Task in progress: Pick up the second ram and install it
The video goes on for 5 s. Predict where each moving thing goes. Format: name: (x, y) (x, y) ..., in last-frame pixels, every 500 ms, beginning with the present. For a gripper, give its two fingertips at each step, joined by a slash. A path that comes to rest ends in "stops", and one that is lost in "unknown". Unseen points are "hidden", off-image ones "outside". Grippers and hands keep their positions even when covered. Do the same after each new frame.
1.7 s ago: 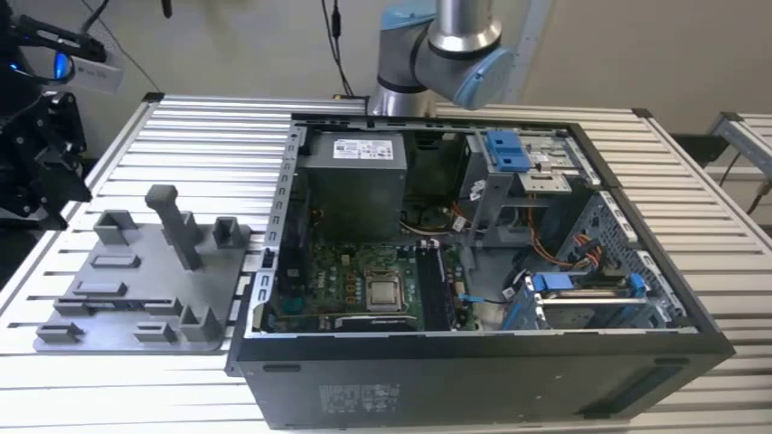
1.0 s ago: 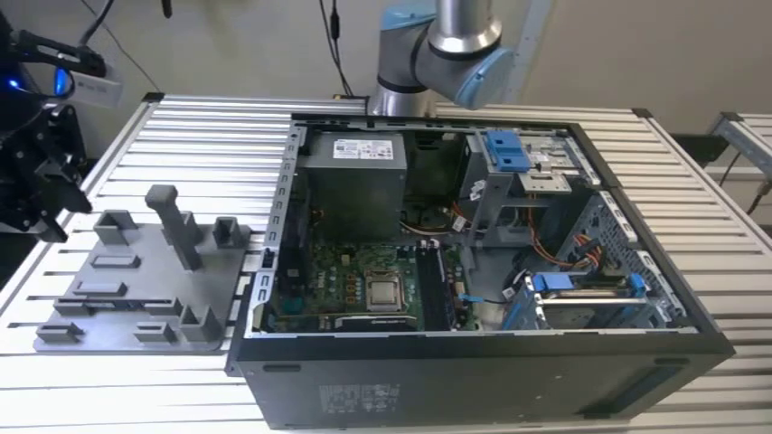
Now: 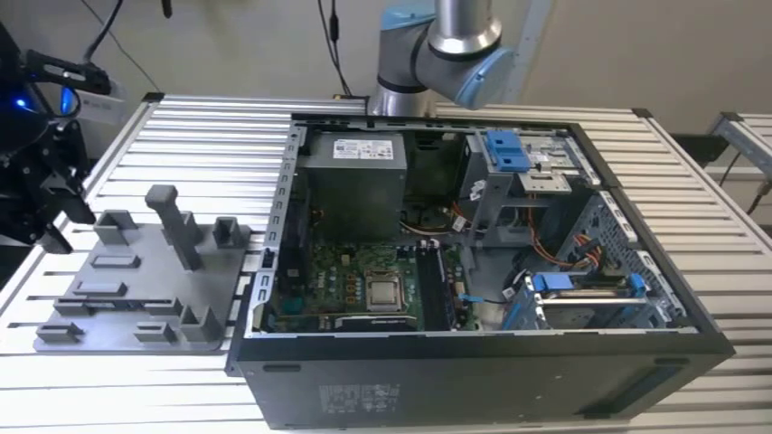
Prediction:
gripper: (80, 217)/(63, 249) (83, 222)/(66, 253) (86, 227)/(69, 259) (89, 233)/(72, 265) (92, 239)/(75, 271) (96, 245)/(80, 277) (99, 249)/(84, 281) (102, 253)/(87, 284) (105, 256)/(90, 288) (109, 261)/(95, 291) (114, 264)/(100, 295)

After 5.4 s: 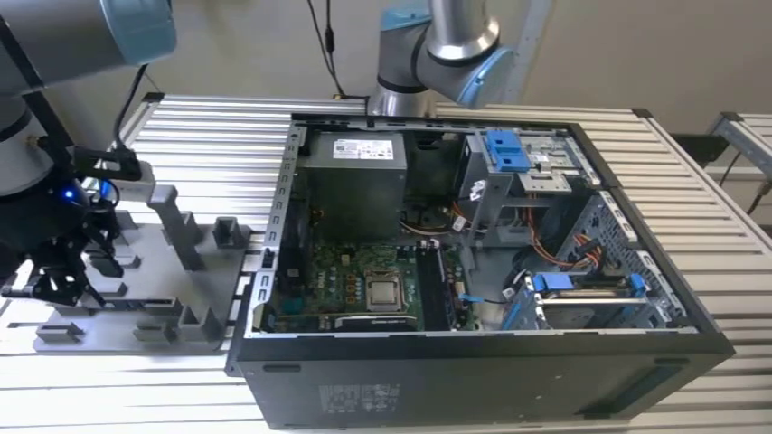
gripper: (117, 266)/(104, 297) (122, 269)/(108, 299) (123, 272)/(111, 302) (126, 275)/(114, 304) (128, 277)/(117, 306) stops

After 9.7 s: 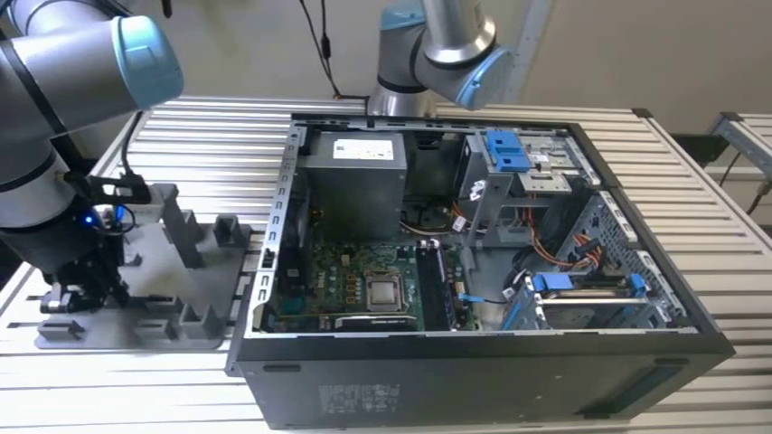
RAM stick: (116, 303) (115, 300) (112, 298) (110, 294) (107, 291) (105, 286) (102, 281) (99, 276) (96, 271) (93, 265) (89, 259)
gripper: (127, 290)/(126, 293) (125, 288)/(124, 291) (122, 285)/(121, 288) (119, 282)/(118, 285) (115, 278)/(114, 281) (111, 275)/(110, 278) (107, 270)/(105, 274) (102, 266)/(101, 269) (98, 262)/(96, 265) (92, 257)/(91, 260) (88, 253)/(86, 256)

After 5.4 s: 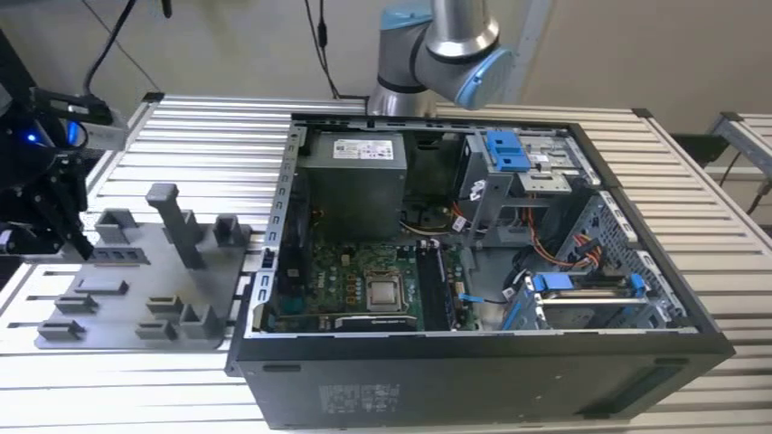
RAM stick: (86, 256) (80, 249) (75, 242) (69, 236) (64, 229) (59, 222) (54, 215) (48, 208) (42, 200) (37, 192) (32, 185)
gripper: (83, 249)/(82, 252) (77, 243)/(75, 246) (71, 237)/(69, 240) (64, 230)/(62, 234) (57, 224)/(55, 227) (51, 218)/(49, 222) (44, 212)/(42, 215) (37, 205)/(35, 208) (29, 198)/(27, 202) (22, 191)/(20, 194) (15, 184)/(12, 188)

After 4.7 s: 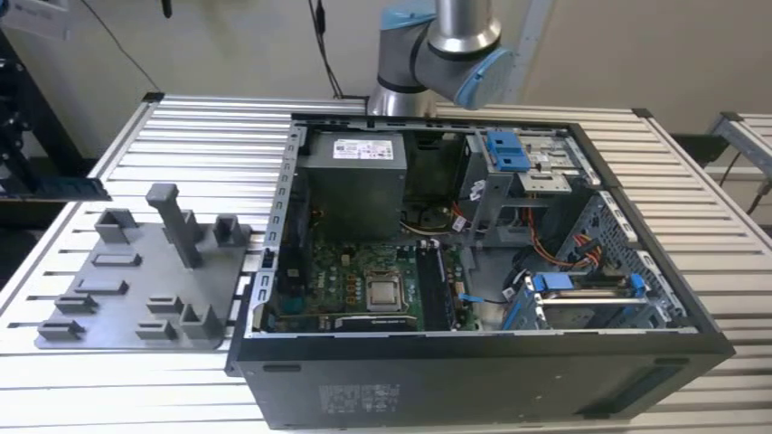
RAM stick: (35, 189) (30, 182) (27, 178) (27, 177) (26, 177) (24, 174) (27, 172) (35, 172) (42, 172) (49, 171) (65, 171)
gripper: (19, 188)/(17, 192) (12, 182)/(10, 185) (8, 178)/(6, 182) (8, 178)/(6, 182) (10, 178)/(7, 182) (7, 175)/(5, 179) (4, 172)/(2, 176) (8, 172)/(5, 176) (19, 172)/(17, 175) (35, 171)/(33, 175) (53, 170)/(51, 174)

